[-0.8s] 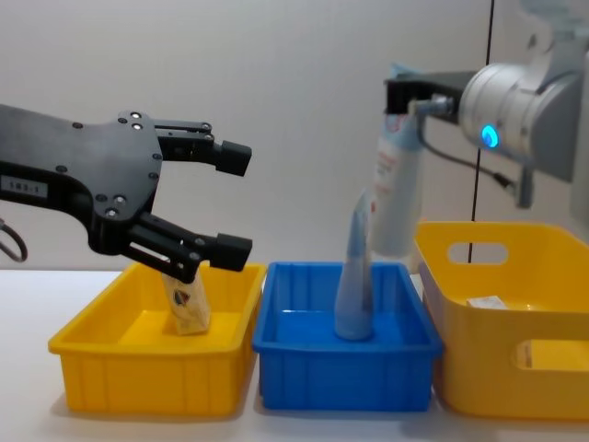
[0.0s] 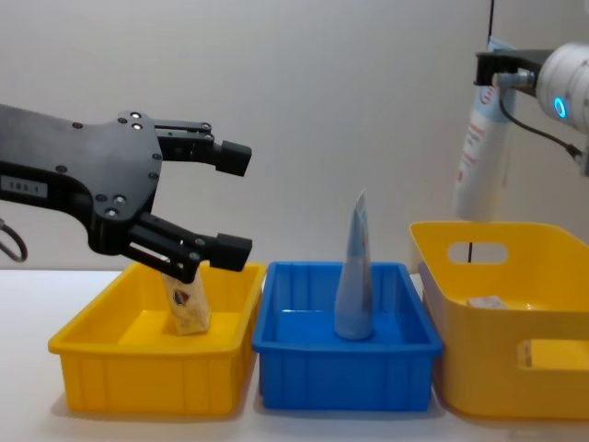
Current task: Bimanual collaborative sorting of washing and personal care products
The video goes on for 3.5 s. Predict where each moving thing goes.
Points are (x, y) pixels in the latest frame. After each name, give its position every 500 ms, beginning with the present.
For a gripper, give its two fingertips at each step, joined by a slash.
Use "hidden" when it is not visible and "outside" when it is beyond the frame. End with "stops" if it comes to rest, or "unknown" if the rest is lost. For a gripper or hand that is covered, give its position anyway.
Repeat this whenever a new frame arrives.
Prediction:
white and blue tube: (486, 134) (511, 159) (539, 224) (553, 271) (543, 277) (548, 278) stops
right gripper: (478, 70)/(489, 67) (497, 99)/(508, 96) (512, 118)/(532, 112) (512, 122)/(562, 115) (492, 119)/(572, 111) (469, 117)/(554, 107) (457, 122)/(540, 111) (445, 126)/(526, 114)

